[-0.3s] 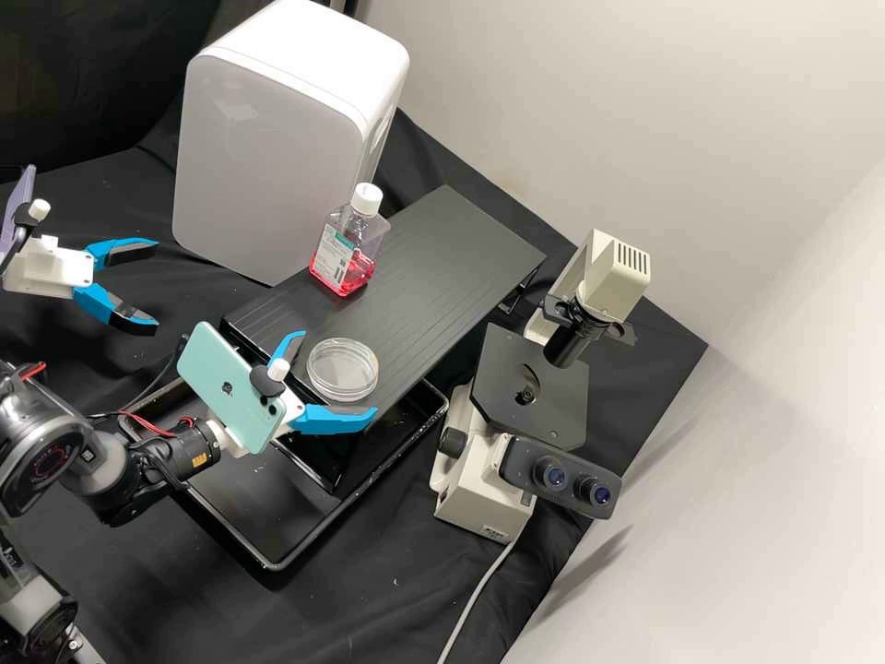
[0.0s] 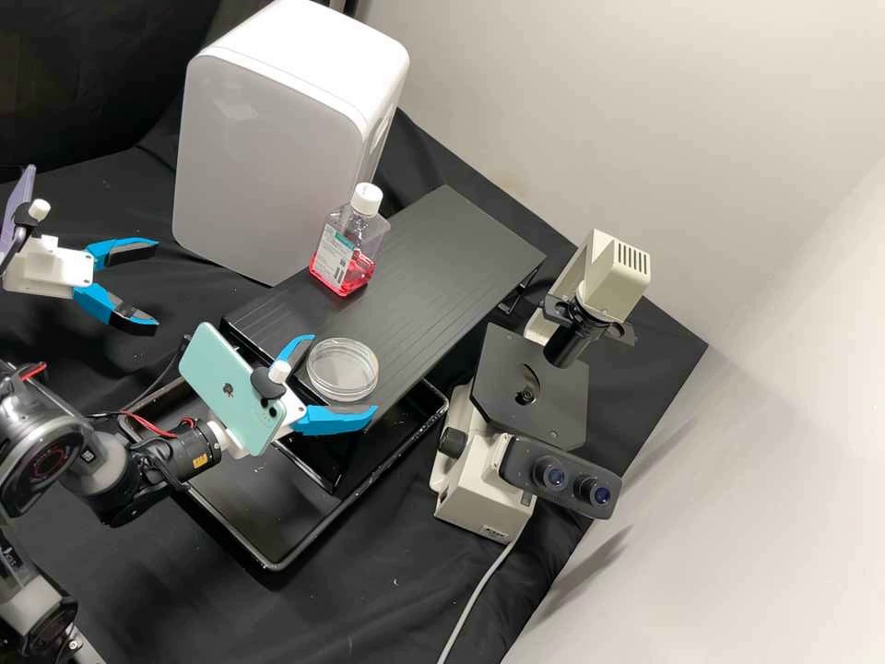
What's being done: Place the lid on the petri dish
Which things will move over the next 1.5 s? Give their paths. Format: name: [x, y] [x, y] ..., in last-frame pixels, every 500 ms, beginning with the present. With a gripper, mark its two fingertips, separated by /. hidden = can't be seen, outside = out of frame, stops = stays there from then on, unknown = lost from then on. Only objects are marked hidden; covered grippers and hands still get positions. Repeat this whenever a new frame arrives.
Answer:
robot's right gripper: [363, 405]/[312, 347] [361, 403]/[310, 345] [364, 395]/[312, 338] [373, 402]/[302, 326]

